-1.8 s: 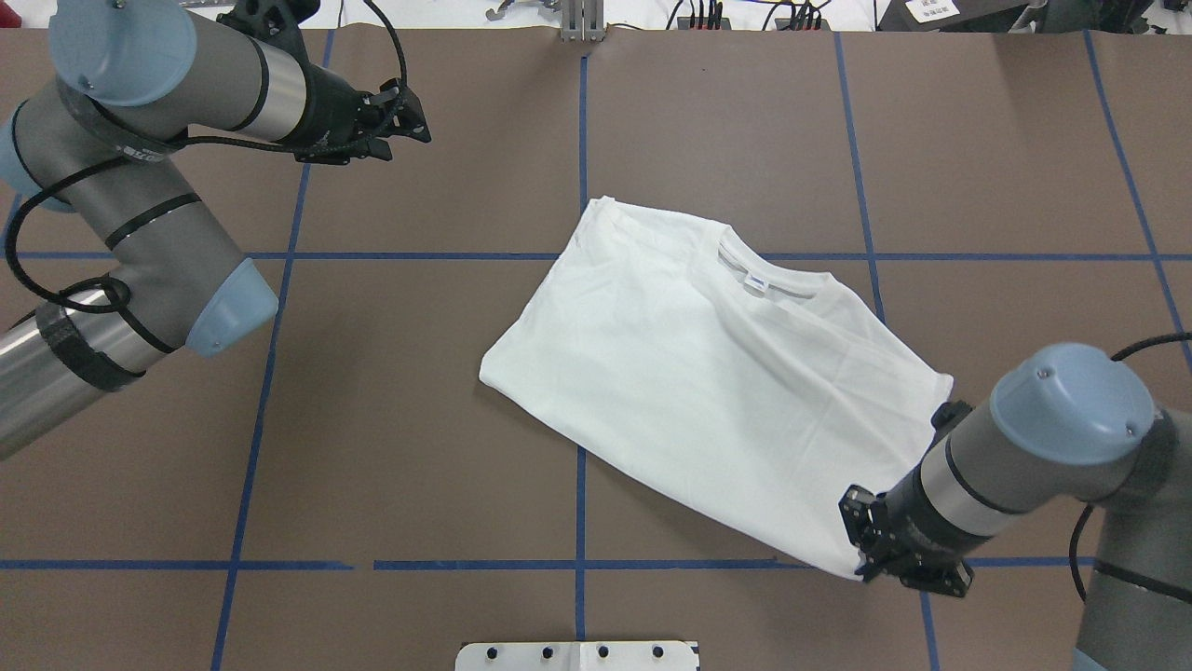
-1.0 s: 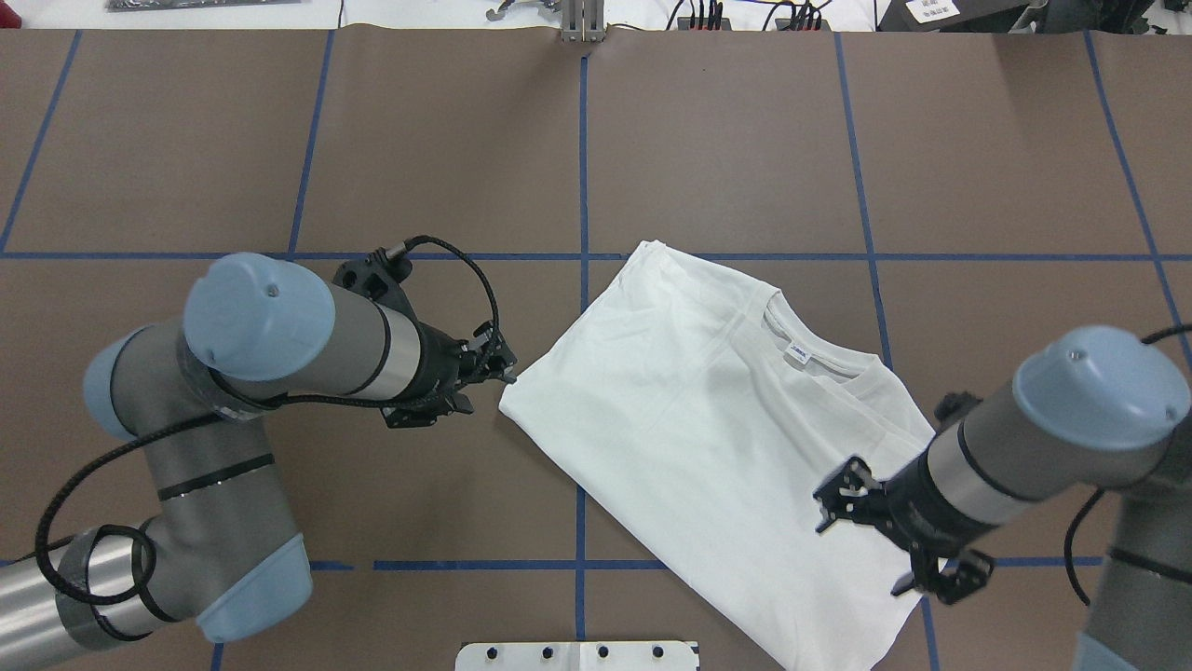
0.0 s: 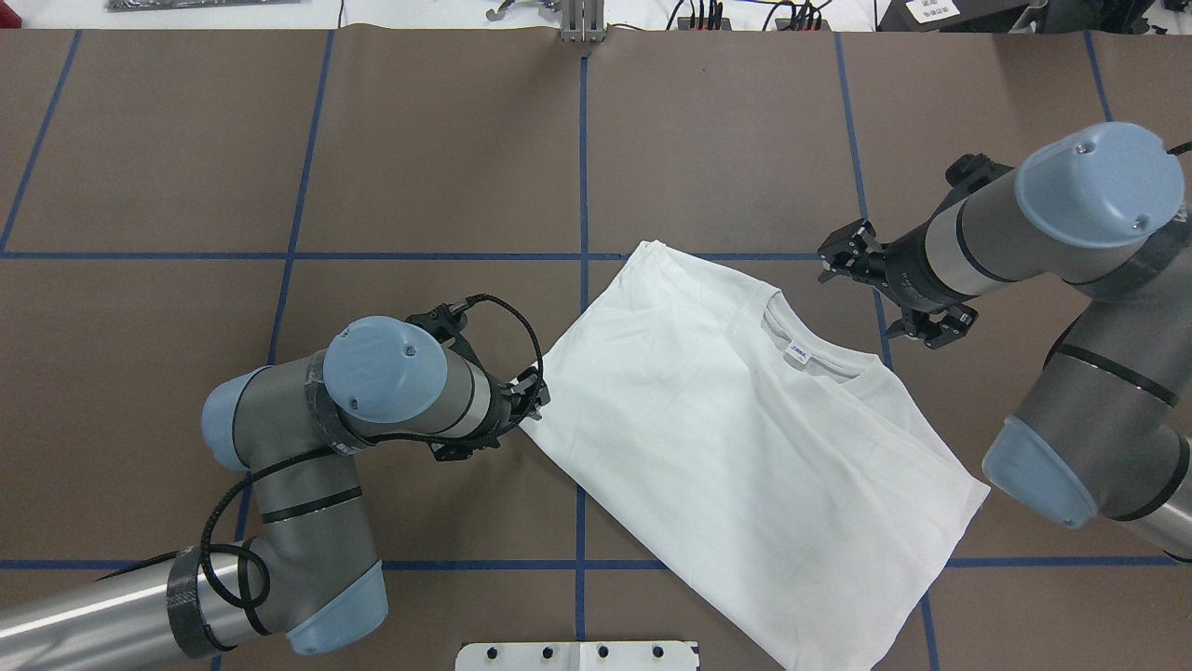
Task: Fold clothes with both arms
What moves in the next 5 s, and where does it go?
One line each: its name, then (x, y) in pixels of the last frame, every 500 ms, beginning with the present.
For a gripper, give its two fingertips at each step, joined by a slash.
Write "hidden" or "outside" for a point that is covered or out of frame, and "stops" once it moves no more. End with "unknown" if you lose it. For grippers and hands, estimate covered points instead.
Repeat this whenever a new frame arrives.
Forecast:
white T-shirt: (749, 449) (749, 449) (749, 449) (732, 442) (699, 427) (640, 363) (607, 326) stops
robot's left gripper: (497, 438)/(535, 413) (499, 434)/(537, 409) (503, 422)/(536, 400) (503, 414)/(530, 396) (482, 327)/(483, 326) (474, 185)/(474, 185) (478, 122)/(482, 120) (474, 121)/(505, 105) (466, 129)/(499, 111) (465, 131)/(499, 113) (460, 136)/(494, 119)
robot's right gripper: (825, 279)/(886, 329) (818, 275)/(879, 325) (807, 282)/(868, 331) (806, 284)/(867, 332) (803, 290)/(864, 338) (800, 296)/(861, 343) (763, 337)/(824, 383) (724, 418)/(778, 470) (716, 452)/(768, 504) (709, 444)/(750, 487) (719, 455)/(728, 464)

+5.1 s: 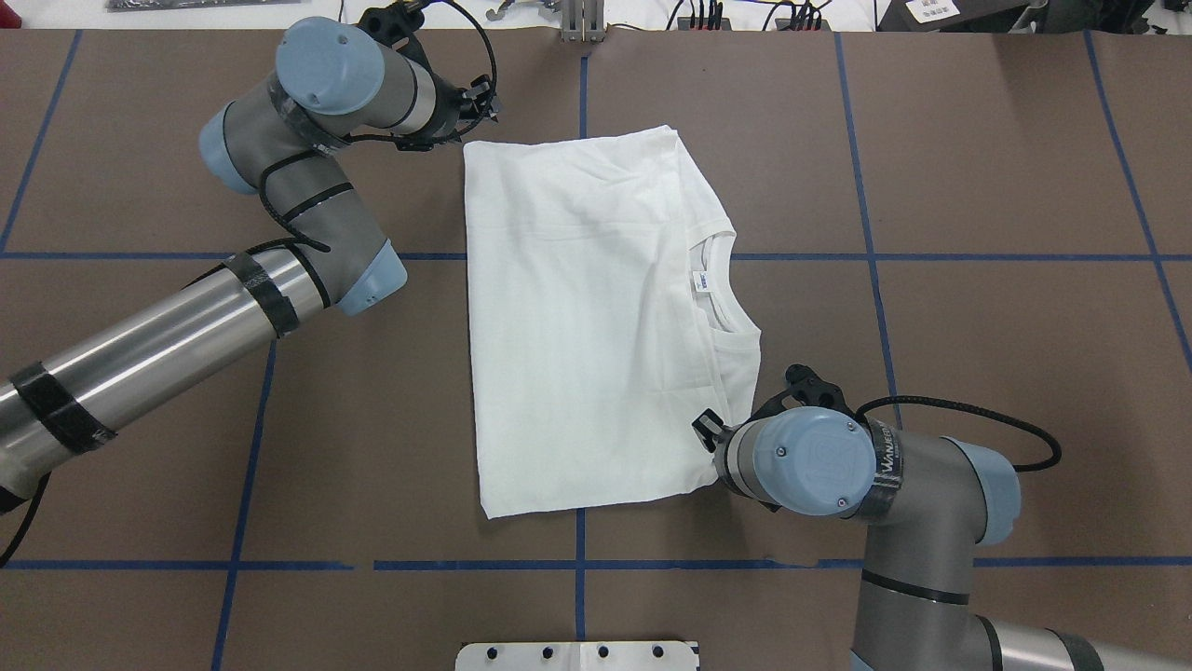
white T-shirt: (605, 324) (605, 324) (611, 334) (613, 343) (613, 343) (613, 343) (613, 343) (613, 351) (616, 421) (613, 379) (620, 347)
robot's left gripper: (460, 137)/(493, 120) (460, 151)/(493, 133) (470, 255)/(502, 231) (477, 402)/(513, 374) (473, 506)/(511, 476) (468, 522)/(506, 492) (477, 530)/(502, 511) (493, 527)/(495, 525) (499, 583)/(502, 581) (499, 473)/(501, 472) (498, 328)/(500, 327)
robot's right gripper: (721, 457)/(725, 461) (720, 451)/(723, 454) (725, 473)/(728, 477) (725, 484)/(728, 487) (722, 485)/(725, 488) (720, 485)/(723, 488) (718, 485)/(721, 488) (717, 491)/(720, 494) (730, 556)/(734, 560) (732, 456)/(735, 460) (720, 311)/(723, 314)

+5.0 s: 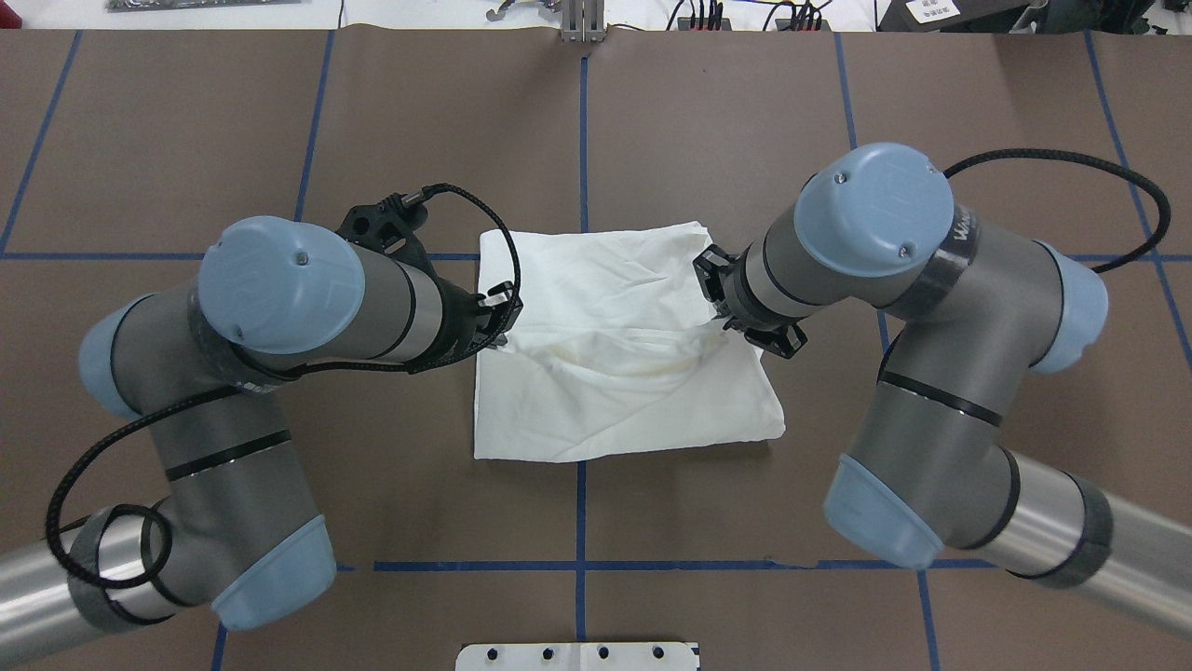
white T-shirt: (620, 349) (622, 329) (618, 311) stops
robot's left gripper: (497, 336)/(500, 335) (500, 263)/(502, 262) (479, 238)/(484, 235) (439, 216)/(479, 194) (372, 207)/(434, 189) (208, 180)/(270, 194) (6, 126)/(70, 159) outside outside outside outside
robot's right gripper: (719, 319)/(723, 322) (712, 254)/(716, 256) (693, 212)/(696, 215) (705, 160)/(738, 179) (808, 127)/(870, 153) (997, 119)/(1065, 134) (1153, 162)/outside outside outside outside outside

